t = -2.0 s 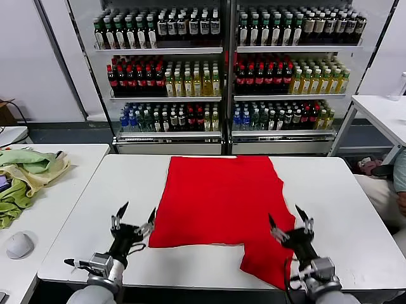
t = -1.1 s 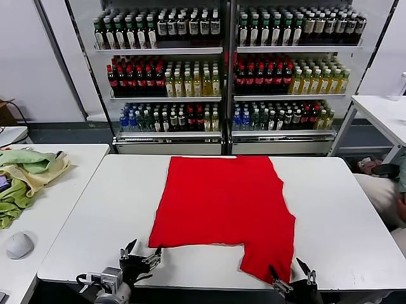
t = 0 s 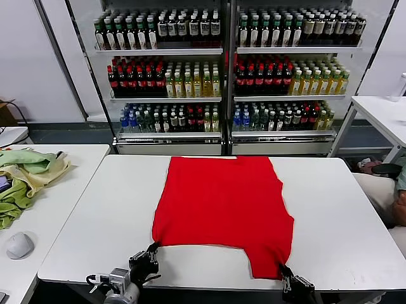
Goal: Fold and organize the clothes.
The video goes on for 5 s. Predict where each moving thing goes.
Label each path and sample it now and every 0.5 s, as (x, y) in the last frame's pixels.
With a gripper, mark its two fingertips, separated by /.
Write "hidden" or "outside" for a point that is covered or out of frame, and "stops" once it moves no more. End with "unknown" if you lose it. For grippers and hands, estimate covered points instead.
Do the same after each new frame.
red T-shirt: (225, 207) (222, 219) (220, 212) (218, 206) (217, 204) (217, 204) (217, 203) (216, 204) (216, 205) (215, 217) (216, 228)
robot's left gripper: (156, 246)/(157, 246) (145, 259)/(147, 260) (139, 248)/(141, 248) (146, 222)/(147, 222) (151, 211)/(152, 211) (145, 210)/(153, 211) (134, 217)/(156, 220) (133, 223)/(152, 226) (144, 228)/(150, 229) (142, 245)/(144, 245) (134, 250)/(145, 254)
robot's right gripper: (287, 270)/(285, 270) (294, 270)/(292, 271) (293, 243)/(290, 244) (285, 225)/(283, 225) (280, 219)/(278, 219) (284, 220)/(272, 222) (297, 232)/(272, 235) (290, 239)/(269, 240) (281, 241)/(276, 241) (291, 254)/(288, 254) (306, 251)/(289, 254)

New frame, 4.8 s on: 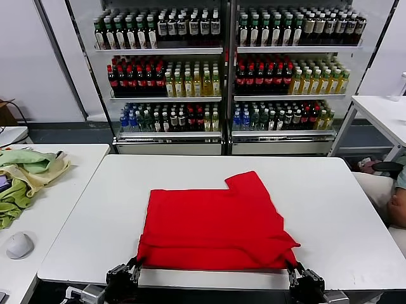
red T-shirt: (216, 227) (216, 228) (216, 229) (216, 229) (216, 229) (216, 229) (214, 229) (213, 230) (213, 234) (213, 240) (212, 242)
robot's left gripper: (138, 257)/(143, 258) (131, 227)/(152, 235) (134, 194)/(157, 200) (136, 185)/(157, 190) (137, 186)/(157, 190) (145, 188)/(156, 191) (150, 194)/(151, 194) (149, 188)/(150, 188) (146, 202)/(147, 202) (141, 214)/(142, 215) (143, 226)/(144, 227)
robot's right gripper: (297, 260)/(287, 262) (312, 220)/(284, 224) (281, 175)/(257, 176) (268, 165)/(248, 166) (265, 174)/(245, 175) (257, 172)/(246, 173) (253, 174)/(252, 174) (257, 170)/(256, 170) (264, 185)/(262, 185) (269, 203)/(267, 204) (273, 217)/(271, 217)

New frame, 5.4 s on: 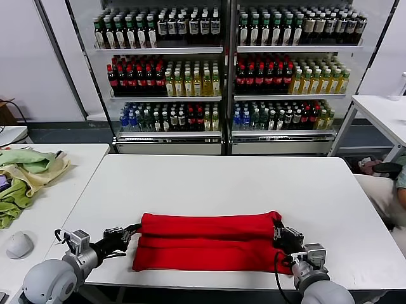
red T-shirt: (212, 243) (212, 243) (212, 243) (212, 243) (212, 243) (208, 243) (168, 238) (151, 235) (159, 235) (162, 235) (164, 236)
robot's left gripper: (139, 226)/(140, 227) (139, 230)/(143, 232) (127, 221)/(146, 226) (126, 230)/(151, 230) (135, 237)/(150, 236) (148, 237)/(150, 237) (110, 224)/(112, 223) (83, 212)/(85, 212) (153, 217)/(155, 217) (184, 214)/(188, 214) (158, 203)/(177, 202)
robot's right gripper: (276, 220)/(274, 220) (278, 229)/(273, 230) (287, 224)/(266, 226) (288, 222)/(261, 226) (286, 223)/(259, 227) (287, 223)/(260, 227) (288, 217)/(261, 222) (290, 215)/(263, 219) stops

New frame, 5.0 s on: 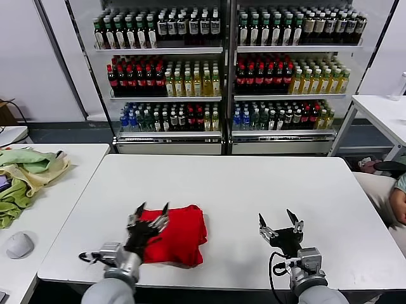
red T-shirt: (164, 236) (162, 235) (160, 235) (110, 222) (103, 221) (127, 222) (154, 220) (174, 218) (174, 218) (189, 216) (206, 214)
robot's left gripper: (158, 203)/(177, 202) (115, 227)/(141, 227) (124, 234)/(137, 233) (108, 225)/(111, 225) (72, 198)/(75, 198) (162, 213)/(164, 213) (176, 193)/(184, 193) (139, 177)/(164, 178) (99, 167)/(130, 172) (97, 156)/(129, 166) (102, 149)/(134, 160)
robot's right gripper: (289, 213)/(262, 217) (289, 214)/(262, 218) (288, 215)/(261, 219) (291, 213)/(264, 217) (295, 212)/(267, 216) (296, 211)/(268, 215) (295, 211)/(267, 215) (269, 207)/(243, 210) (224, 215)/(202, 216) (205, 220)/(197, 220) (240, 206)/(238, 207)

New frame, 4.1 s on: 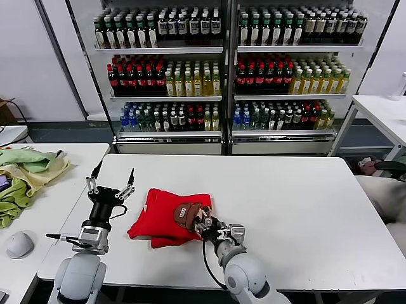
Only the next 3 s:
red T-shirt: (174, 218) (192, 216) (210, 214) (228, 212) stops
robot's left gripper: (99, 166)/(130, 172) (97, 154)/(129, 164) (106, 148)/(137, 160) (117, 149)/(148, 160) (115, 151)/(145, 159) (120, 150)/(148, 159) unknown
robot's right gripper: (217, 217)/(198, 218) (205, 219)/(200, 220) (249, 203)/(246, 204) (281, 189)/(265, 195) (302, 165)/(278, 172) (313, 157)/(288, 163) unknown

